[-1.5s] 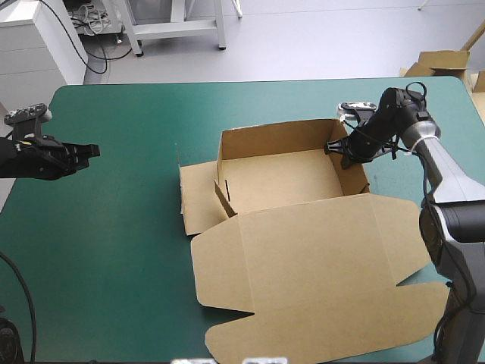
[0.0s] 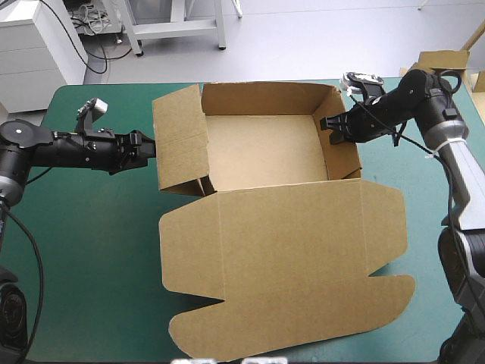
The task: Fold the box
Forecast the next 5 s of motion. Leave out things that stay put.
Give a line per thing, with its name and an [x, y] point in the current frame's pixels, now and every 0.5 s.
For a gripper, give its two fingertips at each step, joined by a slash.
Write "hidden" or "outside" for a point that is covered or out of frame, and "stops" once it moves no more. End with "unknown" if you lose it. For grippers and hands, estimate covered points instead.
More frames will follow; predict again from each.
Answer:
brown cardboard box: [278, 218] [264, 229] [253, 238] [242, 243] [240, 245] [244, 244] [250, 247] [256, 251] stops
left gripper: [167, 147]/[167, 151] [175, 147]/[175, 151] [180, 158]/[179, 163] [175, 179]/[173, 184] [170, 186]/[167, 191] [170, 185]/[166, 188] [183, 182]/[179, 184] [202, 179]/[190, 178] [206, 162]/[178, 160] [190, 114]/[160, 111] [158, 150]/[132, 146]
right gripper: [330, 141]/[334, 142] [307, 148]/[310, 148] [286, 155]/[289, 155] [272, 160]/[276, 160] [273, 162]/[277, 162] [282, 164]/[286, 163] [298, 172]/[303, 171] [310, 180]/[315, 179] [307, 174]/[316, 173] [312, 151]/[331, 149] [311, 174]/[334, 174]

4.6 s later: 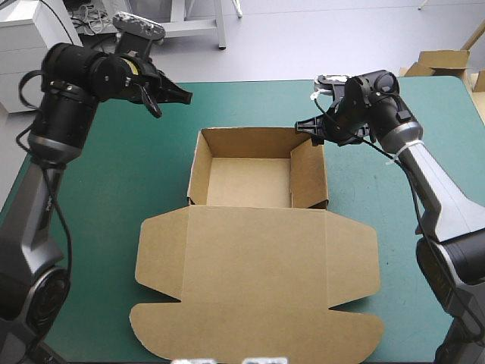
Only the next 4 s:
brown cardboard box: [258, 250] [258, 250] [262, 253] [303, 235] [385, 215] [417, 223] [420, 228] stops
left gripper: [186, 101]/[155, 97] [148, 171]/[124, 165] [125, 289]/[111, 257] [111, 351]/[100, 307] [108, 356]/[97, 309] stops
right gripper: [314, 145]/[335, 143] [311, 183]/[333, 183] [316, 184]/[320, 182] [357, 172]/[362, 171] [439, 163]/[443, 163] outside outside outside [415, 278]/[443, 273]

